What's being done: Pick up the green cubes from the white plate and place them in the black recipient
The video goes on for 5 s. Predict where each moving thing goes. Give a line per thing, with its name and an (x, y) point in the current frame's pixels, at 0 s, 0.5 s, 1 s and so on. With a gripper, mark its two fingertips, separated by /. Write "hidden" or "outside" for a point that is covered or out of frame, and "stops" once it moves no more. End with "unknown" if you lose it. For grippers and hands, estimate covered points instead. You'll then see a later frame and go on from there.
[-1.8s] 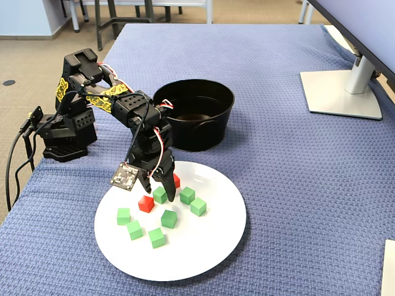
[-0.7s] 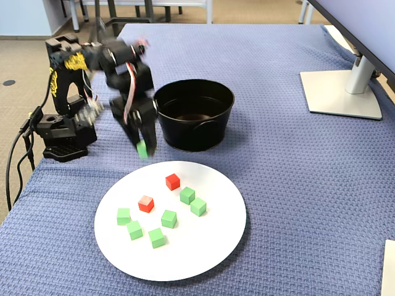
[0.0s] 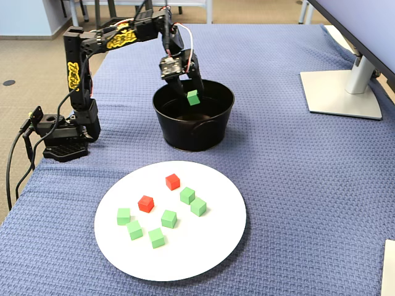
green cube: (188, 195) (188, 195) (188, 195) (188, 195) (188, 195) (188, 195) (188, 195) (188, 192) (187, 169) (182, 110) (187, 114)
gripper: (193, 102)/(195, 102) (195, 99)/(213, 93) (174, 142)/(197, 134) (168, 183)/(188, 170) (173, 199)/(188, 187) (182, 203)/(196, 192) (184, 205)/(195, 196) (184, 208)/(186, 206) (184, 178)/(186, 177) (184, 108)/(186, 106) (187, 94)/(202, 79)

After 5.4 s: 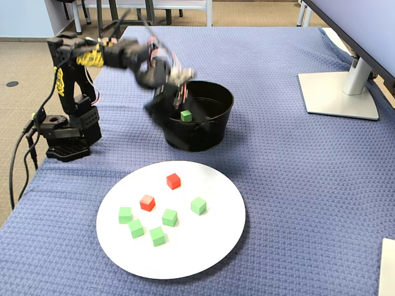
green cube: (198, 207) (198, 207) (198, 207) (193, 191) (184, 164) (179, 140) (191, 125) (203, 117) (209, 118) stops
gripper: (191, 151)/(207, 138) (187, 201)/(201, 189) (189, 214)/(201, 204) (194, 219)/(203, 211) (194, 210)/(197, 208) (175, 136)/(177, 134) (190, 92)/(192, 90) (197, 88)/(211, 72) (185, 146)/(204, 131) (169, 195)/(184, 183) (165, 217)/(180, 204)

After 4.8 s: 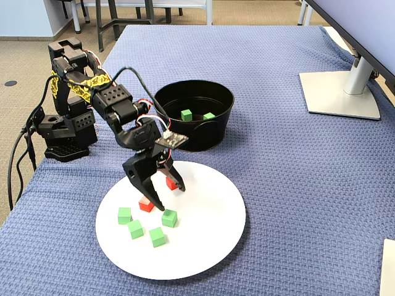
green cube: (169, 218) (169, 218) (169, 218) (168, 219) (166, 222) (165, 202) (171, 156) (186, 93) (179, 106) (174, 119) (174, 119)
gripper: (167, 213)/(181, 200) (165, 219)/(180, 206) (160, 224)/(176, 212) (163, 232)/(178, 219) (165, 234)/(170, 229) (163, 231)/(165, 230) (168, 155)/(171, 153) (192, 91)/(194, 89) (192, 86)/(204, 69) (176, 173)/(195, 159) (155, 209)/(177, 196)

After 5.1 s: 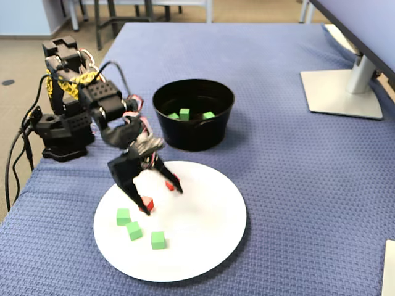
green cube: (159, 239) (159, 239) (159, 239) (159, 239) (159, 239) (159, 239) (157, 239) (154, 239) (157, 217) (171, 160) (185, 103)
gripper: (153, 216)/(176, 203) (139, 235)/(164, 228) (145, 248)/(170, 240) (146, 250)/(167, 243) (146, 252)/(165, 246) (148, 253)/(163, 248) (148, 253)/(158, 249) (149, 252)/(154, 250) (150, 248)/(153, 247) (160, 170)/(162, 169) (190, 106)/(192, 104)

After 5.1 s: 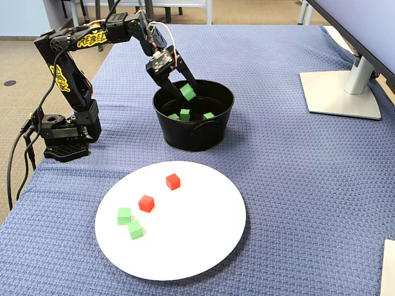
green cube: (188, 92) (198, 119) stops
gripper: (190, 99)/(192, 98) (195, 97)/(212, 82) (173, 149)/(190, 141) (143, 176)/(144, 176) (123, 202)/(123, 202) (121, 211)/(135, 204) (116, 214)/(131, 210) (116, 216)/(129, 214) (117, 220)/(130, 218) (119, 224)/(132, 222) (121, 225)/(127, 224)

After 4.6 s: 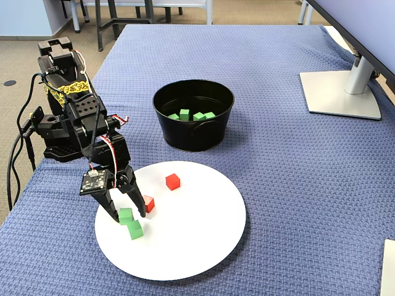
green cube: (126, 216) (124, 216) (120, 206) (154, 153) (187, 101) (188, 111) (189, 120) stops
gripper: (121, 225)/(134, 222) (121, 224)/(124, 224) (118, 213)/(121, 213) (158, 134)/(161, 133) (180, 90)/(190, 83) (174, 116)/(189, 105) (137, 167)/(153, 160) (119, 209)/(139, 201) (119, 225)/(140, 217) (119, 236)/(137, 230) (121, 243)/(131, 239)

